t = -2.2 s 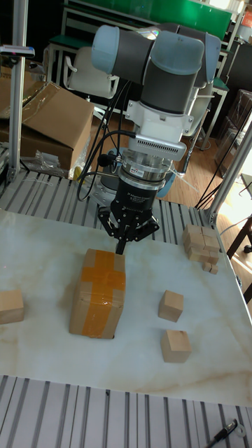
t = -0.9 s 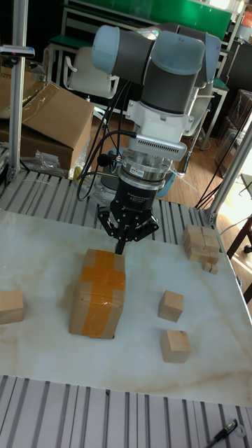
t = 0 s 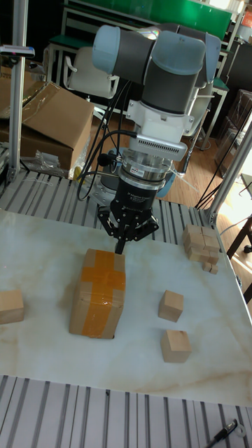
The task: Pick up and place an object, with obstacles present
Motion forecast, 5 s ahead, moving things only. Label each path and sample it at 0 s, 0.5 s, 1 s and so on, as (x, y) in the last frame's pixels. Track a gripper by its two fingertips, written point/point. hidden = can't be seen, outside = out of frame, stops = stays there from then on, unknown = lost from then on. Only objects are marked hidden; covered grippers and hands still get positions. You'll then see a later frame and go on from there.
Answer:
black two-finger gripper: (117, 253)/(120, 254) (118, 253)/(121, 254) (119, 253)/(122, 254) (121, 254)/(124, 254) (124, 254)/(127, 254) (124, 253)/(128, 254) (124, 253)/(129, 254) (128, 258)/(139, 259) (132, 262)/(149, 264) (138, 268)/(160, 270) (145, 274)/(171, 277)

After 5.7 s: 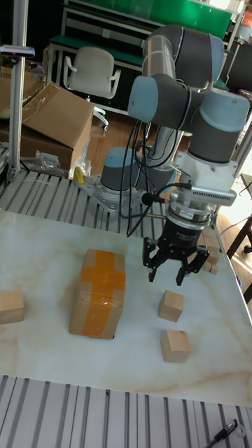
black two-finger gripper: (151, 281)/(179, 285) (154, 284)/(181, 288) (157, 287)/(184, 292) (159, 290)/(186, 295) (162, 291)/(188, 298) (163, 294)/(190, 300) (163, 297)/(189, 304) (162, 301)/(188, 308) (161, 304)/(188, 311) (160, 305)/(186, 311) (160, 305)/(185, 311)

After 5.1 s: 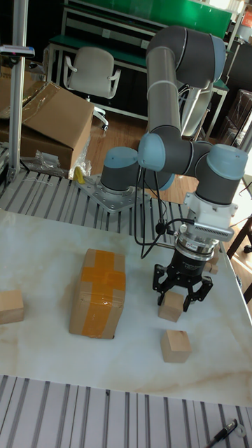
wooden cube: (171, 306) (170, 306) (169, 305) (168, 298) (168, 290) (169, 279) (173, 266) (172, 258) (169, 250) (161, 241) (142, 230)
black two-finger gripper: (159, 305)/(185, 311) (159, 305)/(183, 311) (159, 305)/(182, 310) (159, 298)/(181, 303) (159, 290)/(181, 295) (161, 279)/(183, 284) (164, 266)/(187, 270) (163, 257)/(187, 261) (160, 250)/(184, 254) (151, 239)/(176, 244) (132, 229)/(156, 234)

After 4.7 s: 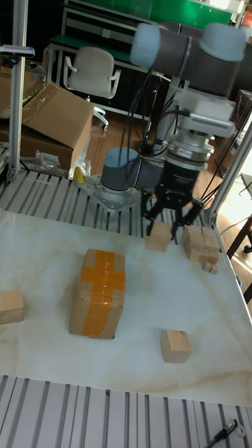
wooden cube: (158, 237) (132, 226) (110, 223) (87, 220) (70, 217) (54, 223) (38, 229) (27, 238) (22, 251) (20, 261) (22, 266)
black two-finger gripper: (148, 235)/(172, 240) (121, 225)/(146, 230) (98, 222)/(123, 226) (75, 219)/(100, 223) (57, 217)/(82, 220) (41, 223)/(67, 227) (26, 229)/(51, 233) (14, 238)/(39, 242) (9, 252)/(34, 255) (7, 261)/(32, 265) (9, 267)/(34, 270)

